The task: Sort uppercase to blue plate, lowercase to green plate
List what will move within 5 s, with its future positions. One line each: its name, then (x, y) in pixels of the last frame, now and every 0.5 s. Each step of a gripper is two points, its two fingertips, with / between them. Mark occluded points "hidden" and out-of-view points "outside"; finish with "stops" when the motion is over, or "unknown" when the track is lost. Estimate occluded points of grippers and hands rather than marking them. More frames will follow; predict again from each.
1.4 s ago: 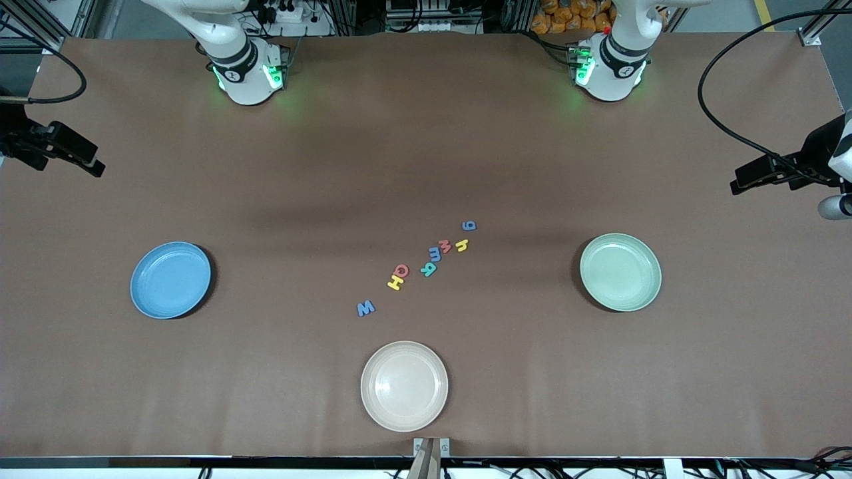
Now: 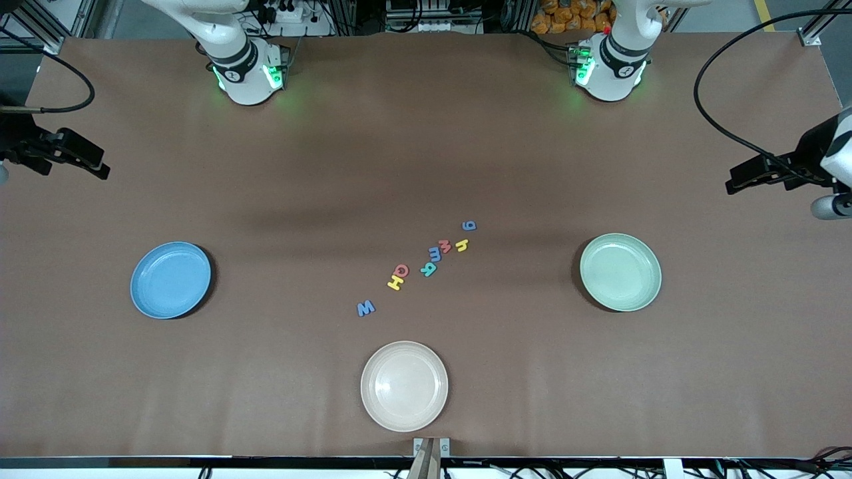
blue letter M: (365, 307) (365, 307) (365, 307) (365, 307) (365, 307) (365, 307) (365, 307) (365, 307) (365, 307) (356, 308) (334, 308)
robot's left gripper: (728, 191)/(781, 187) (674, 193)/(726, 195) (632, 201)/(682, 208) (578, 199)/(623, 210) (541, 192)/(581, 207) (531, 196)/(567, 210) (512, 197)/(546, 213) (482, 189)/(511, 210) (481, 195)/(507, 218) (476, 199)/(499, 224) (468, 204)/(488, 230)
robot's right gripper: (54, 172)/(107, 176) (45, 173)/(99, 176) (88, 211)/(135, 217) (177, 255)/(217, 270) (243, 276)/(271, 301) (300, 288)/(317, 321) (330, 291)/(342, 325) (357, 289)/(369, 320) (357, 293)/(368, 325) (362, 306)/(366, 318) (347, 313)/(352, 326)

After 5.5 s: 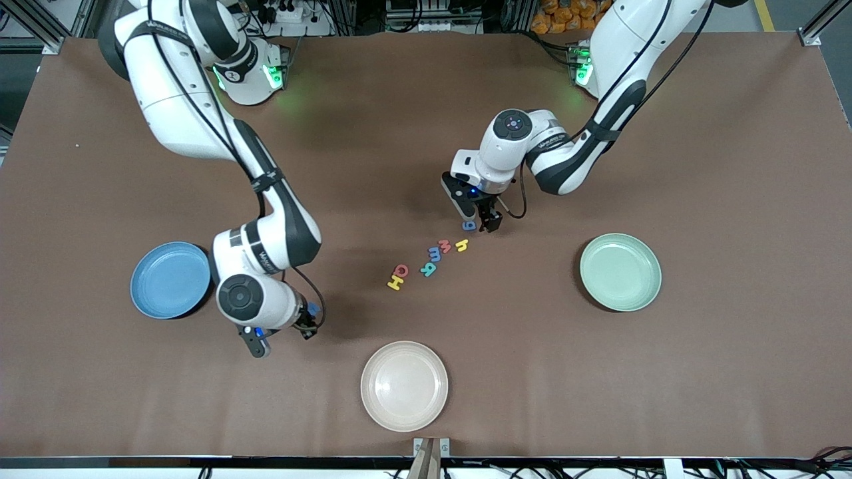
blue letter M: (311, 309) (271, 300) (217, 283) (159, 269) (178, 275) stops
robot's left gripper: (465, 203)/(481, 229) (466, 209)/(481, 234) (463, 210)/(477, 234) (462, 212)/(475, 235) (463, 214)/(475, 235) (463, 215)/(473, 234) (464, 218)/(472, 234) (466, 223)/(472, 235) (467, 225)/(472, 236) (467, 228)/(472, 237) (470, 231)/(474, 239)
robot's right gripper: (304, 306)/(311, 318) (264, 297)/(273, 308) (210, 283)/(221, 291) (149, 263)/(163, 269) (139, 259)/(171, 274) (126, 258)/(162, 277) (122, 255)/(159, 274) (103, 261)/(141, 282) (99, 265)/(136, 287) stops

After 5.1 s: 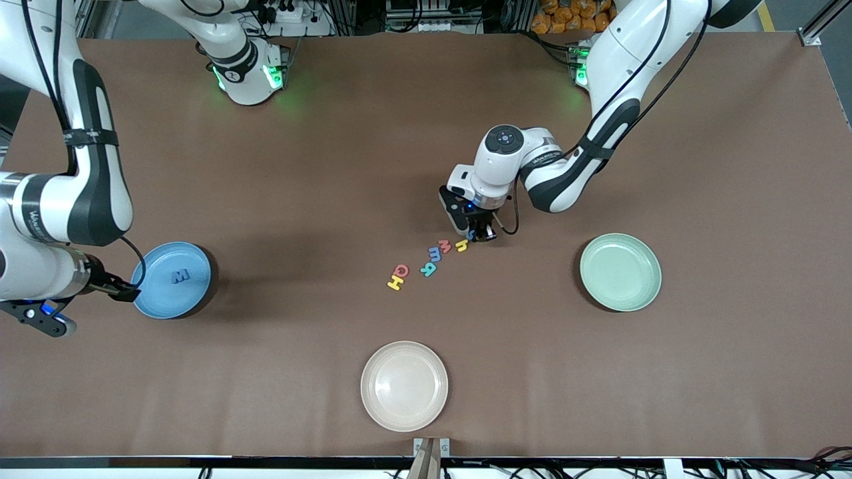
blue letter g: (473, 234) (481, 239) (528, 250) (558, 257) hidden hidden hidden (606, 263) stops
robot's left gripper: (470, 231)/(475, 240) (478, 235)/(483, 243) (509, 246)/(513, 255) (563, 254)/(567, 263) (607, 256)/(611, 266) (611, 250)/(619, 270) (606, 243)/(620, 265) (590, 226)/(609, 245) (561, 224)/(577, 243) (538, 223)/(555, 241) (539, 225)/(556, 243)
robot's right gripper: (95, 266)/(133, 288) (93, 267)/(132, 288) (86, 268)/(126, 290) (65, 265)/(104, 289) (66, 264)/(105, 288) (65, 266)/(104, 290) (66, 272)/(104, 297) (97, 275)/(131, 299) (163, 291)/(194, 316) (225, 292)/(252, 319) (308, 289)/(333, 315)

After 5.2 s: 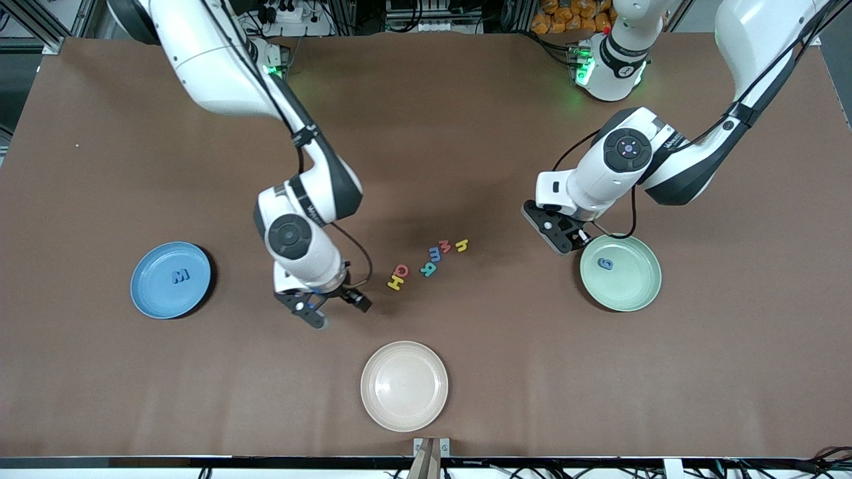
yellow letter H: (395, 282) (395, 282) hidden (395, 282) (374, 293) (341, 311) (307, 328) (232, 336) (186, 330) (161, 325) (156, 309)
robot's left gripper: (541, 226)/(558, 244) (547, 229)/(564, 247) (548, 229)/(564, 247) (549, 230)/(565, 247) (552, 231)/(567, 248) (551, 232)/(565, 247) (534, 232)/(546, 246) (503, 228)/(514, 242) (485, 227)/(496, 241) (474, 235)/(485, 249) (464, 234)/(474, 248)
robot's right gripper: (332, 284)/(360, 305) (361, 280)/(391, 297) (372, 277)/(402, 292) (378, 272)/(408, 286) (385, 279)/(403, 288) (378, 290)/(389, 297) (313, 328)/(323, 337) (224, 336)/(235, 344) (172, 332)/(184, 340) (149, 328)/(160, 336) (149, 308)/(161, 316)

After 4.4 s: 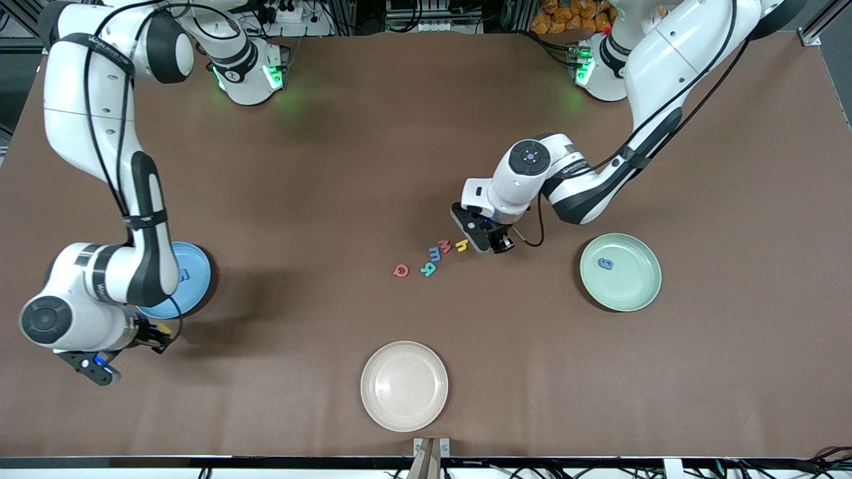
yellow letter H: (162, 329) (157, 312) (155, 300) (161, 297) (161, 297) (161, 297) (164, 297) (170, 299) stops
yellow letter k: (462, 245) hidden hidden (462, 245) (462, 245) (462, 245) (462, 245) (462, 245) (462, 245) (471, 252) (495, 259)
robot's left gripper: (477, 235)/(487, 249) (465, 234)/(475, 247) (461, 238)/(471, 251) (457, 236)/(466, 249) (459, 240)/(469, 253) (457, 238)/(466, 251) (457, 239)/(465, 251) (457, 240)/(464, 250) (458, 242)/(463, 249) (462, 248)/(468, 256) (482, 258)/(487, 266)
robot's right gripper: (154, 329)/(165, 337) (151, 314)/(162, 321) (151, 296)/(162, 304) (154, 296)/(165, 303) (154, 296)/(165, 304) (154, 297)/(165, 304) (154, 297)/(165, 304) (153, 291)/(171, 304) stops

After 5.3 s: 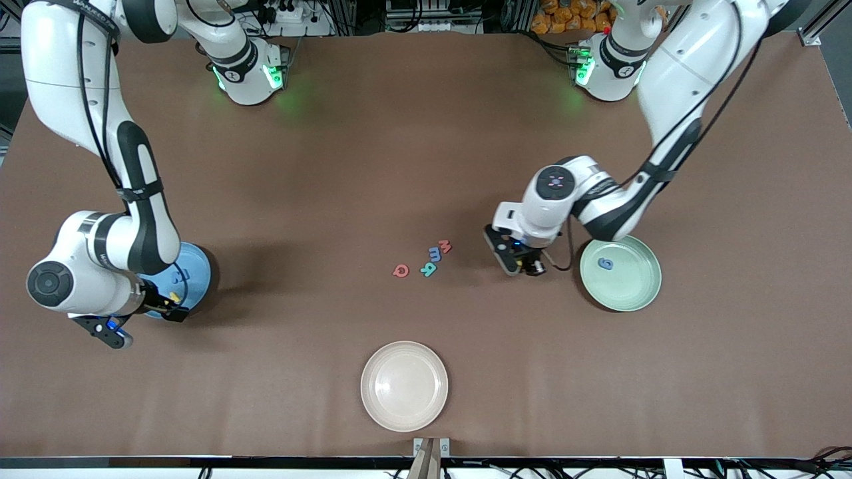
yellow letter k: (522, 263) hidden hidden hidden (618, 267) stops
robot's left gripper: (514, 262)/(519, 270) (545, 261)/(550, 269) (577, 261)/(582, 269) (605, 259)/(610, 268) (614, 256)/(621, 268) (611, 254)/(622, 270) (583, 249)/(596, 263) (564, 247)/(579, 258) (552, 247)/(569, 257) (528, 243)/(543, 254) (505, 237)/(522, 245)
robot's right gripper: (155, 291)/(183, 310) (175, 297)/(202, 318) (230, 295)/(253, 322) (302, 289)/(319, 320) (362, 277)/(376, 309) (384, 263)/(399, 293) (390, 258)/(405, 287) (393, 255)/(408, 282) (400, 266)/(407, 277) (368, 290)/(374, 302) (285, 324)/(291, 336)

